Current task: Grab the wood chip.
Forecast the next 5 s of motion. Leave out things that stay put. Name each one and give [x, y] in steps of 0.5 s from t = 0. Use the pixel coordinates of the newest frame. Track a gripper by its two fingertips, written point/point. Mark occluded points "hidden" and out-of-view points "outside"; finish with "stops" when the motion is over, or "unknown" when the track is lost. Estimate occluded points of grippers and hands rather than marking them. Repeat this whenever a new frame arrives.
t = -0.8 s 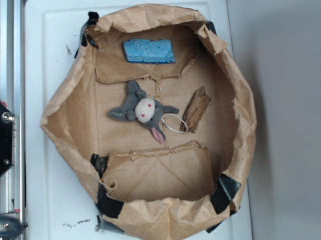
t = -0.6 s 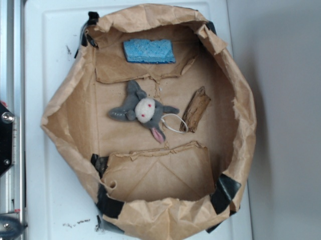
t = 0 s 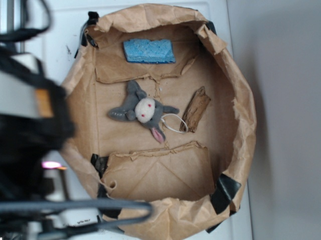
black robot gripper: outside [146, 84]/[169, 122] [151, 74]/[176, 108] [154, 75]/[178, 110] [165, 85]/[189, 120] [176, 92]/[201, 128] [179, 95]/[209, 126] [183, 100]/[211, 126] [186, 107]/[207, 126] [189, 112]/[201, 125] [176, 124]/[188, 134]

